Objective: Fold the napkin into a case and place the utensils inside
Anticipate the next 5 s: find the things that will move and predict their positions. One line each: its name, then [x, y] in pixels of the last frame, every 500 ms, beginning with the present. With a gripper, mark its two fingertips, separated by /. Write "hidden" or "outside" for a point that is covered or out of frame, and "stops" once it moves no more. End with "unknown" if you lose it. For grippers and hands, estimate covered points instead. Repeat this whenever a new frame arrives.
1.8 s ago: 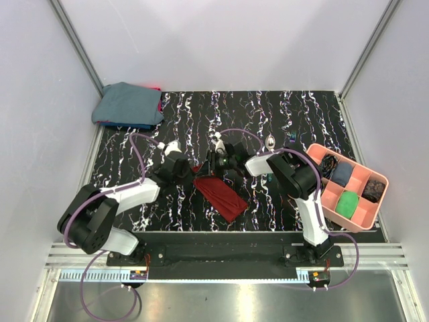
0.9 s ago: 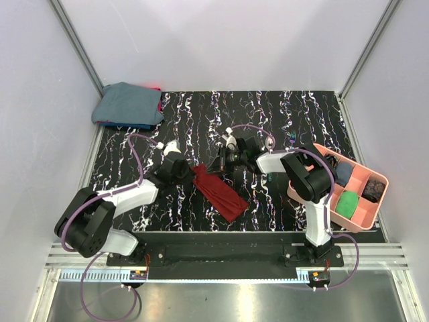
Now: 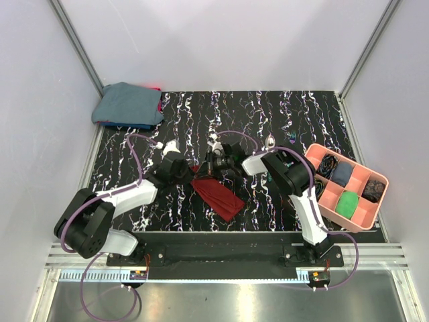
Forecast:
robot's left gripper: [194, 173]/[194, 173] [191, 173]/[191, 173] [191, 173]/[191, 173] [191, 174]/[191, 174] [188, 177]/[188, 176] [176, 173]/[180, 171] [174, 179]/[179, 177] [178, 180]/[180, 179] [179, 175]/[184, 173] [184, 178]/[187, 177] [184, 181]/[185, 181]

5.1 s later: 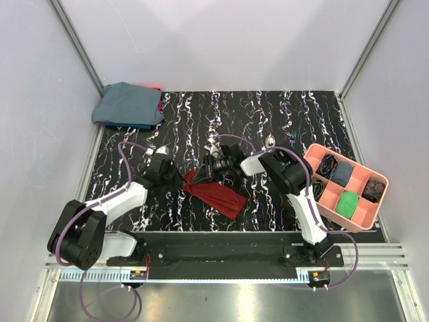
robot's right gripper: [193, 182]/[193, 183] [193, 182]/[193, 183] [193, 182]/[193, 183] [193, 182]/[193, 183] [192, 180]/[193, 181] [186, 181]/[187, 182] [183, 183]/[184, 184] [184, 184]/[185, 185] [184, 184]/[185, 185] [186, 184]/[187, 185] [184, 174]/[185, 174]

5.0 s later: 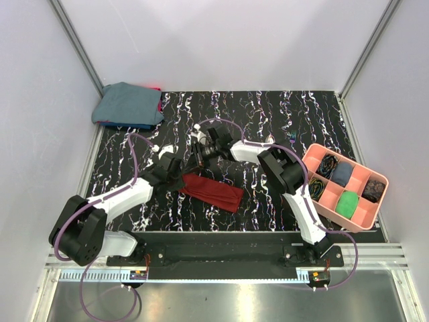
dark red napkin: [212, 193] [212, 193] [211, 194] [209, 197] [207, 201] [205, 203] stops
robot's right gripper: [184, 172]/[185, 173] [182, 178]/[184, 178] [179, 185]/[180, 185] [179, 187]/[179, 187] [180, 190]/[180, 190] [177, 191]/[178, 192] [186, 181]/[188, 182] [184, 178]/[184, 178] [181, 181]/[181, 181] [181, 185]/[181, 185] [181, 186]/[181, 186]

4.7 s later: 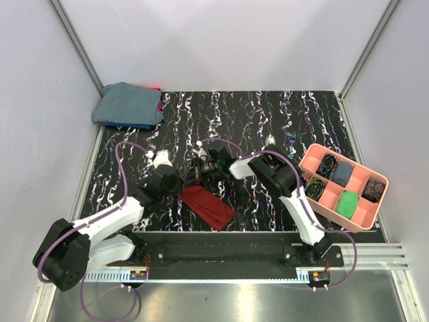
robot's left gripper: [178, 182]/[182, 181] [177, 189]/[179, 189] [178, 190]/[178, 190] [178, 188]/[178, 188] [180, 187]/[180, 187] [173, 186]/[179, 184] [172, 180]/[173, 180] [178, 182]/[178, 182] [174, 178]/[177, 177] [187, 197]/[187, 197] [192, 204]/[192, 204]
robot's right gripper: [181, 186]/[181, 186] [181, 186]/[181, 186] [182, 188]/[182, 188] [183, 188]/[183, 188] [174, 188]/[174, 188] [177, 189]/[177, 190] [184, 187]/[184, 187] [198, 199]/[198, 199] [206, 209]/[208, 210] [208, 204]/[216, 199] [211, 214]/[217, 208]

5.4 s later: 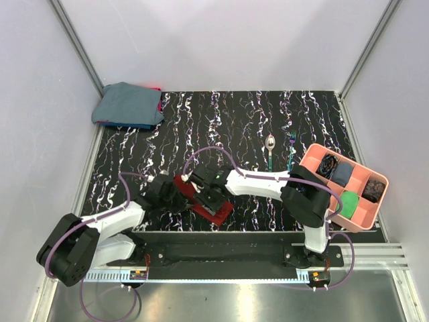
dark red napkin: [202, 201] [202, 201] [203, 203] [203, 205] [203, 200] [203, 192] stops
robot's left gripper: [193, 203]/[193, 203] [192, 205]/[192, 205] [193, 205]/[193, 205] [195, 207]/[195, 207] [194, 211]/[194, 211] [199, 206]/[199, 206] [205, 207]/[205, 207] [206, 207]/[206, 207] [193, 197]/[193, 197] [197, 177]/[197, 177] [194, 191]/[194, 191]
robot's right gripper: [211, 213]/[217, 206] [215, 209]/[216, 208] [214, 209]/[214, 209] [208, 218]/[208, 218] [213, 209]/[213, 209] [211, 202]/[211, 202] [210, 203]/[210, 203] [207, 207]/[207, 207] [207, 209]/[207, 209] [207, 209]/[207, 209] [208, 208]/[212, 207]

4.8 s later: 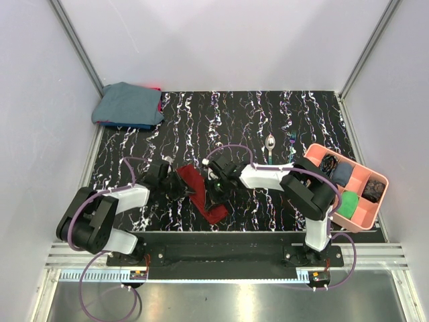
robot's left gripper: [194, 191]/[194, 191] [194, 191]/[194, 191] [190, 190]/[191, 189] [154, 165]/[159, 161] [142, 182]/[148, 177] [164, 184]/[171, 182] [201, 194]/[206, 200] [199, 198]/[200, 206] [201, 192]/[200, 213] [202, 196]/[200, 210] [205, 198]/[204, 202]
robot's right gripper: [207, 209]/[208, 209] [199, 193]/[203, 192] [210, 205]/[213, 204] [193, 189]/[204, 182] [197, 205]/[208, 194] [206, 198]/[225, 187] [250, 178]/[271, 179] [254, 174]/[274, 174] stops

